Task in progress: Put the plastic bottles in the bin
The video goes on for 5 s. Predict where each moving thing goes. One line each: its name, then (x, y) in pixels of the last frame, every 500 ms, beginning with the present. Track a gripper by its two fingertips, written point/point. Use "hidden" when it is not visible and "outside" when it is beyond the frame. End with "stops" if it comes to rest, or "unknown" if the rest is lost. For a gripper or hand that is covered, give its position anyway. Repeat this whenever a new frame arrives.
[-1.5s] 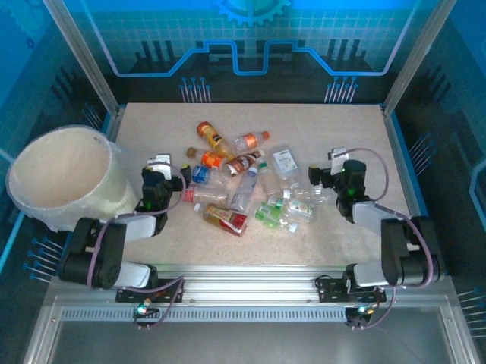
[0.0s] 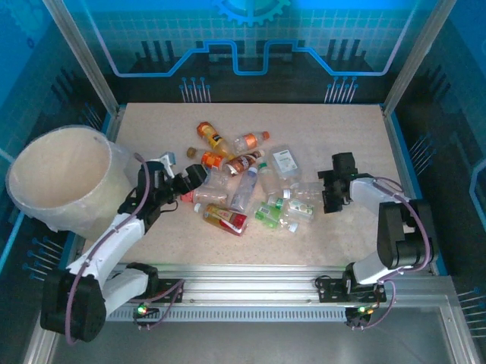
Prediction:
clear bottle with white cap: (308, 193) (309, 190) (305, 182) (300, 174) (280, 169) (266, 164) (239, 159) (147, 147) (102, 152) (78, 160) hidden
robot's left gripper: (186, 181)/(204, 170) (203, 179)/(222, 171) (229, 165)/(248, 161) (265, 163)/(278, 170) (280, 168)/(286, 179) (283, 166)/(287, 173) (246, 154)/(259, 160) (142, 138)/(163, 137) (66, 153)/(87, 144) (74, 160)/(86, 146) (98, 155)/(107, 139)
robot's right gripper: (321, 181)/(325, 205) (325, 181)/(327, 196) (342, 157)/(351, 171) (312, 149)/(324, 153) (278, 146)/(287, 145) (269, 145)/(278, 143) (268, 142)/(286, 139) (275, 141)/(297, 140) (273, 145)/(295, 143) (277, 143)/(300, 141) (279, 147)/(302, 145)

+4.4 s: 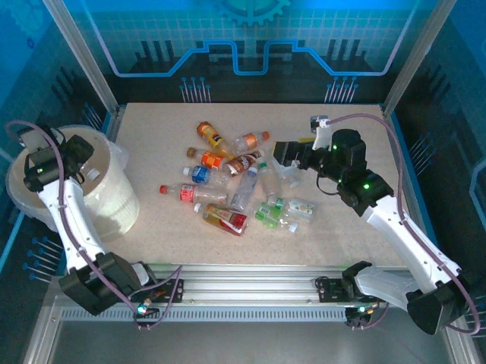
bottle with green neck and pale label: (294, 208) (294, 208) (294, 208) (294, 208) (294, 208) (294, 208) (294, 208) (295, 206) (296, 203) (294, 190) (280, 171)
white bin with plastic liner: (71, 180) (74, 180) (86, 174) stops
robot's left gripper: (67, 161)/(81, 147) (92, 157)/(101, 141) (103, 155)/(114, 136) (95, 161)/(112, 138) (79, 162)/(101, 139) (95, 155)/(116, 136) (151, 145)/(164, 135) (181, 148)/(196, 141) (186, 148)/(201, 140) (191, 146)/(206, 138) (218, 155)/(232, 151)
robot's right gripper: (276, 143)/(299, 141) (278, 147)/(301, 145) (279, 148)/(302, 147) (287, 165)/(311, 170) (306, 183)/(324, 204) (311, 192)/(317, 220) (308, 195)/(309, 222) (306, 200)/(306, 220) (309, 197)/(307, 213) (321, 177)/(323, 192) (305, 152)/(317, 160)

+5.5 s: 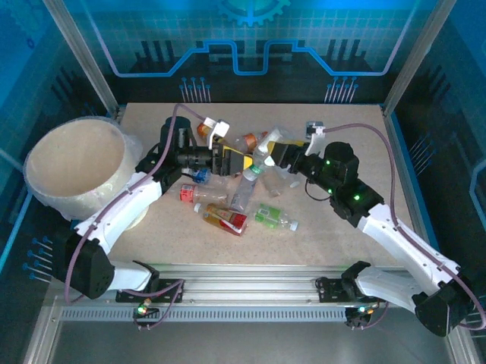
bottle with green neck and pale label: (265, 152) (245, 155) (238, 153) (229, 146) (171, 136) (104, 132) (80, 152) hidden hidden hidden hidden
robot's left gripper: (243, 156)/(252, 162) (252, 156)/(257, 165) (248, 153)/(256, 163) (230, 145)/(243, 153) (173, 135)/(192, 138) (91, 133)/(113, 126) (62, 162)/(79, 149) (79, 170)/(92, 157) (87, 173)/(101, 156) (83, 174)/(103, 150) (82, 159)/(99, 134)
robot's right gripper: (273, 143)/(284, 142) (253, 145)/(263, 142) (246, 143)/(256, 140) (243, 146)/(263, 141) (254, 144)/(277, 138) (256, 148)/(281, 138) (256, 150)/(281, 139) (257, 150)/(282, 140) (260, 155)/(283, 146) (260, 161)/(285, 153) (259, 197)/(281, 183)

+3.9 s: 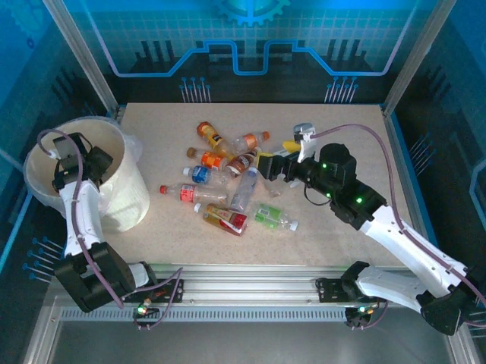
bottle with lime green label: (273, 217) (273, 217) (273, 217) (273, 217) (273, 217) (273, 217) (270, 211) (264, 195) (259, 179) (254, 168) (250, 164)
robot's left gripper: (87, 173)/(100, 158) (85, 175)/(104, 152) (79, 163)/(98, 138) (113, 138)/(127, 120) (154, 131)/(168, 119) (169, 135)/(183, 123) (181, 141)/(198, 131) (201, 144)/(222, 140) (228, 153)/(249, 150) (239, 155)/(254, 152) (242, 150)/(253, 148)
robot's right gripper: (260, 154)/(284, 144) (261, 159)/(284, 150) (258, 191)/(280, 178) (265, 215)/(282, 196) (279, 230)/(290, 208) (278, 231)/(285, 215) (281, 230)/(286, 217) (275, 211)/(283, 200) (258, 191)/(268, 182) (247, 187)/(257, 179) (245, 183)/(256, 175)

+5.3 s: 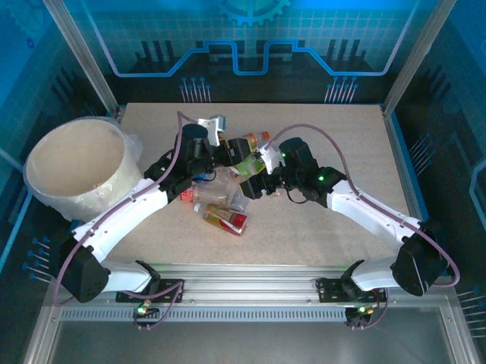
bottle with lime green label: (248, 163) (207, 145) (159, 128) (86, 130) (45, 155) hidden hidden hidden hidden hidden hidden
robot's left gripper: (238, 147)/(250, 145) (206, 140)/(220, 138) (145, 111)/(166, 110) (63, 108)/(86, 103) (22, 143)/(42, 136) (34, 159)/(57, 150) (29, 158)/(62, 144) (57, 138)/(91, 121) (122, 148)/(145, 133) (131, 152)/(151, 139) (149, 153)/(166, 141)
robot's right gripper: (241, 185)/(255, 172) (243, 181)/(259, 161) (245, 179)/(264, 159) (246, 180)/(264, 160) (246, 180)/(264, 159) (248, 180)/(266, 158) (253, 175)/(274, 156) (277, 167)/(303, 164) (282, 175)/(305, 167) (278, 177)/(299, 168) (282, 179)/(300, 173)

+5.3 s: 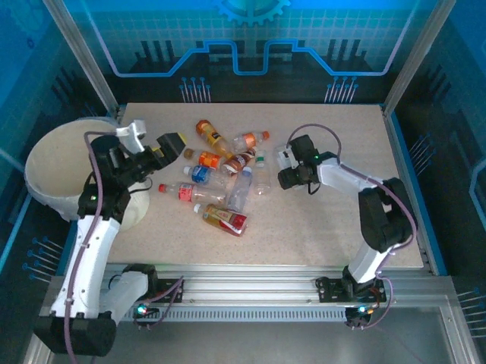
square clear bottle with white label: (290, 165) (281, 156) (268, 152) (257, 153) (250, 154) (240, 154) (207, 144) (149, 133) (83, 126) (71, 147) (78, 154)
robot's left gripper: (169, 148)/(184, 138) (214, 154)/(232, 147) (234, 149)/(254, 145) (235, 141)/(256, 139) (239, 143)/(253, 141) (237, 146)/(249, 144) (198, 129)/(212, 128) (129, 111)/(150, 107) (51, 116)/(70, 105) (50, 150)/(58, 133) (59, 161)/(61, 144)
robot's right gripper: (285, 181)/(304, 174) (276, 176)/(295, 168) (262, 170)/(279, 160) (246, 174)/(261, 162) (243, 177)/(257, 165) (241, 182)/(259, 163) (250, 172)/(270, 151) (258, 169)/(282, 152) stops

